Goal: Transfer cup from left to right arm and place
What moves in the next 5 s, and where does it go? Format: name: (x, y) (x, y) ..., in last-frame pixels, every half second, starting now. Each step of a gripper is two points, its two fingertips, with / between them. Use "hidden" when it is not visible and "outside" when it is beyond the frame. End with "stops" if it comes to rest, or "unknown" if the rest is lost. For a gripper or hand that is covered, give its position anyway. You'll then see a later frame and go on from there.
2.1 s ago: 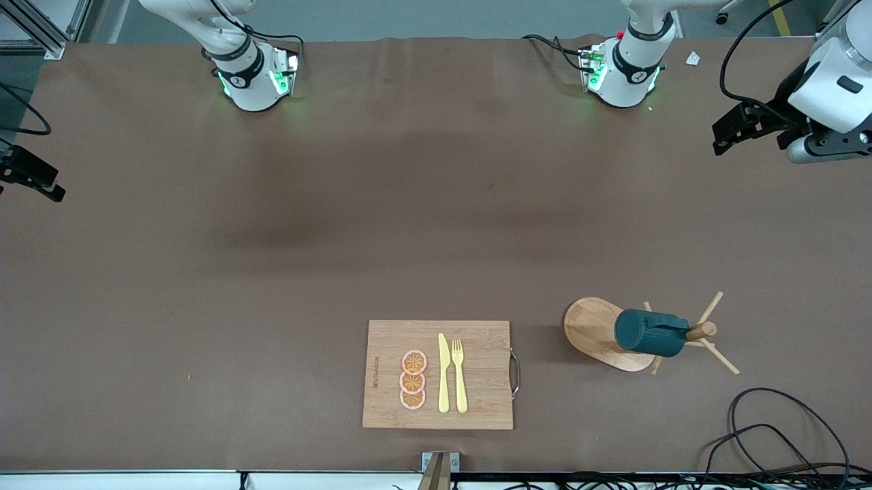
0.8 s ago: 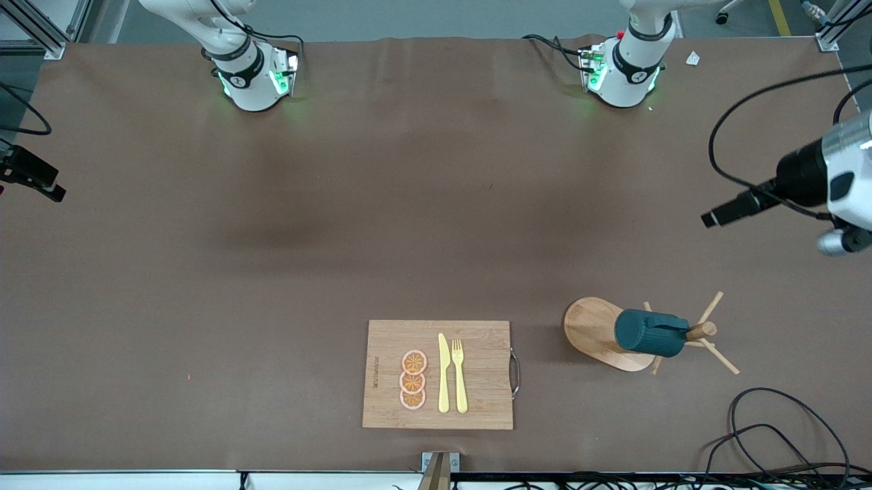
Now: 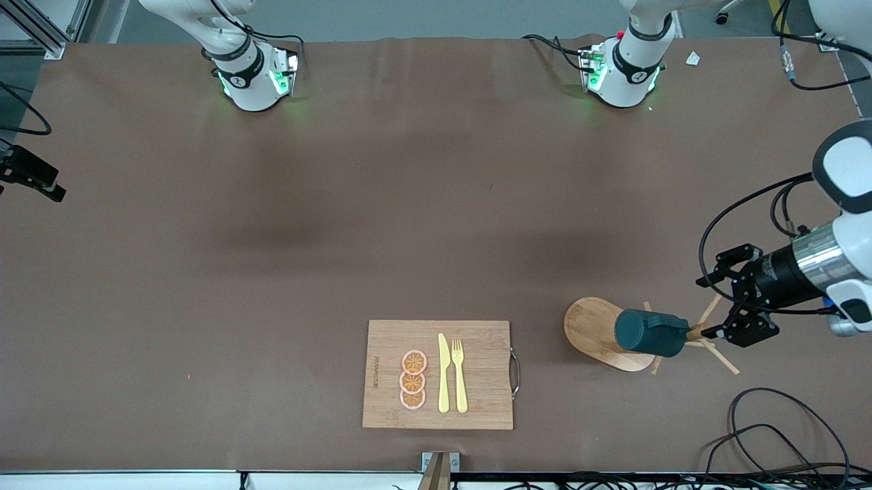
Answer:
dark teal cup: (651, 332) (651, 332) (651, 332) (651, 332) (650, 333) (649, 335) (647, 336) (614, 323) (551, 298) (501, 284) (476, 271)
robot's left gripper: (706, 333)/(700, 286) (687, 349)/(677, 302) (669, 353)/(661, 307) (658, 358)/(650, 313) (657, 359)/(648, 314) (652, 356)/(645, 318) (653, 358)/(647, 319) (624, 347)/(623, 308) (535, 309)/(551, 276) (475, 289)/(500, 265) (460, 273)/(486, 254)

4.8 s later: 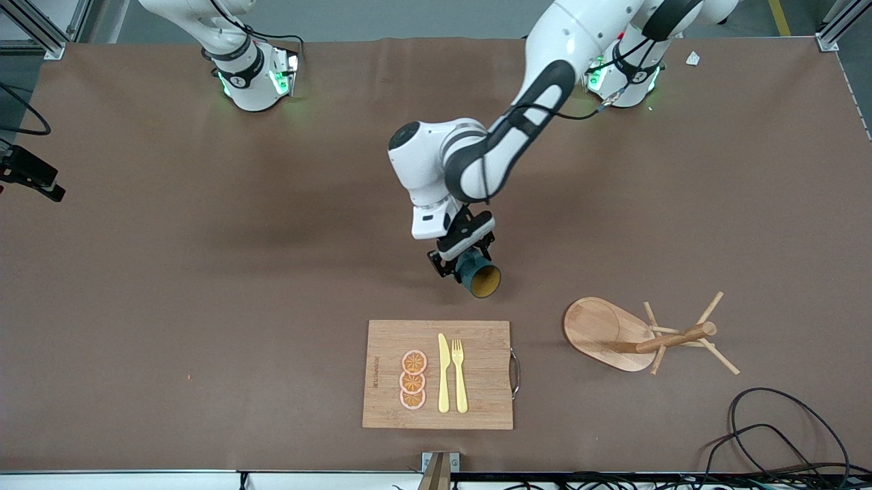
dark teal cup: (478, 274) (471, 265) (464, 257) (457, 248) (456, 248) (456, 248) (456, 248) (456, 248) (456, 248) (456, 248) hidden
robot's left gripper: (460, 279)/(487, 260) (454, 266)/(480, 249) (446, 262)/(474, 246) (433, 244)/(462, 226) (425, 223)/(453, 201) (456, 239)/(484, 208) (560, 264)/(591, 226) (651, 268)/(692, 239) (703, 234)/(757, 223) (742, 186)/(801, 185) (739, 159)/(799, 163)
robot's right gripper: (1, 193)/(59, 196) (1, 193)/(59, 196) (2, 193)/(60, 196) (3, 191)/(61, 195) (4, 191)/(62, 195) (54, 214)/(106, 216) (165, 233)/(208, 240) (311, 226)/(347, 248) (417, 247)/(444, 273) (456, 251)/(479, 279) (459, 250)/(480, 269)

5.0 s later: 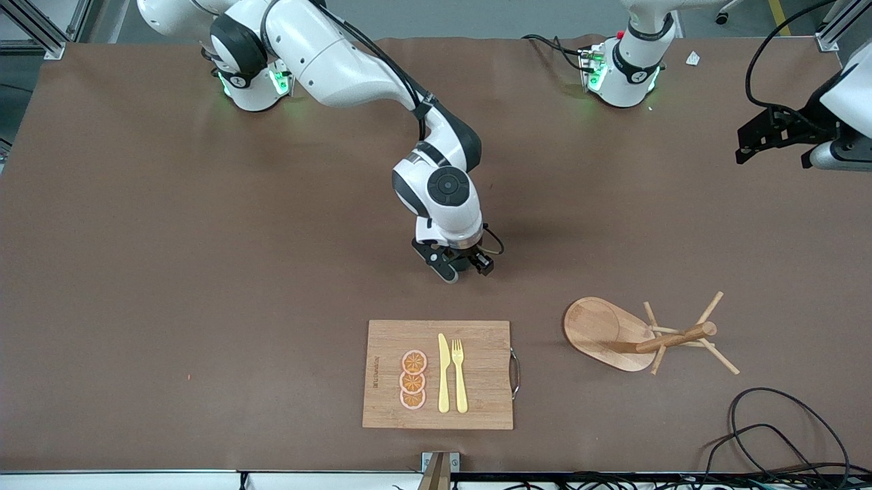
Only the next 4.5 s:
dark teal cup: hidden hidden (322, 312) (220, 332) (163, 333) (173, 325) stops
robot's left gripper: (739, 160)/(799, 164) (729, 151)/(788, 154) (729, 151)/(788, 154) (726, 149)/(784, 152) (724, 149)/(783, 152) (722, 148)/(781, 152) (722, 148)/(781, 152) (726, 149)/(785, 152) (735, 150)/(796, 152) (726, 141)/(785, 143)
robot's right gripper: (459, 249)/(480, 270) (454, 259)/(456, 261) (368, 295)/(370, 296) (219, 337)/(221, 337) (166, 336)/(168, 336) (177, 324)/(185, 325) (121, 332)/(160, 332) (50, 277)/(99, 279) outside/(56, 205) (9, 181)/(66, 187)

